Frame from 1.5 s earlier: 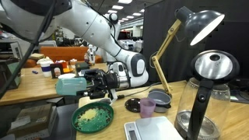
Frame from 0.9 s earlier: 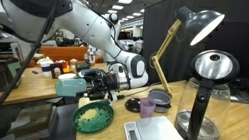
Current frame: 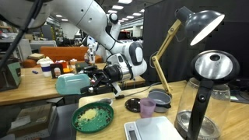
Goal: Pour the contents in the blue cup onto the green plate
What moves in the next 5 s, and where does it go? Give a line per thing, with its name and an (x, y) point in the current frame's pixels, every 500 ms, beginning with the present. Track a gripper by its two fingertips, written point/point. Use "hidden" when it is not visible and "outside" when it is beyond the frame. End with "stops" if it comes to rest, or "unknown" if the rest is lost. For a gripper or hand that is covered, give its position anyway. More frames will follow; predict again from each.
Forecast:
translucent blue cup: (73, 84) (73, 84) (71, 84) (68, 80) (67, 76) (68, 76) (72, 74) (75, 72) (0, 70) (49, 74) (97, 77)
black robot gripper: (81, 91)/(79, 75) (81, 91)/(79, 75) (79, 90)/(78, 75) (77, 84)/(75, 71) (78, 79)/(73, 67) (78, 80)/(73, 68) (82, 77)/(72, 66) (86, 73)/(68, 67) (9, 70)/(0, 65) (57, 72)/(43, 70) (105, 73)/(86, 75)

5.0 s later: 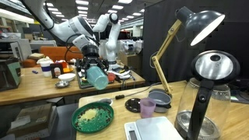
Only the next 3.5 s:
translucent blue cup: (97, 77) (101, 84) (105, 91) (109, 99) (111, 117) (110, 122) (109, 124) (107, 125)
black robot gripper: (105, 73)/(86, 75) (108, 79)/(89, 83) (110, 84)/(93, 90) (115, 92)/(97, 99) (117, 108)/(99, 118) (115, 113)/(99, 126) (112, 115)/(98, 128) (111, 116)/(97, 131)

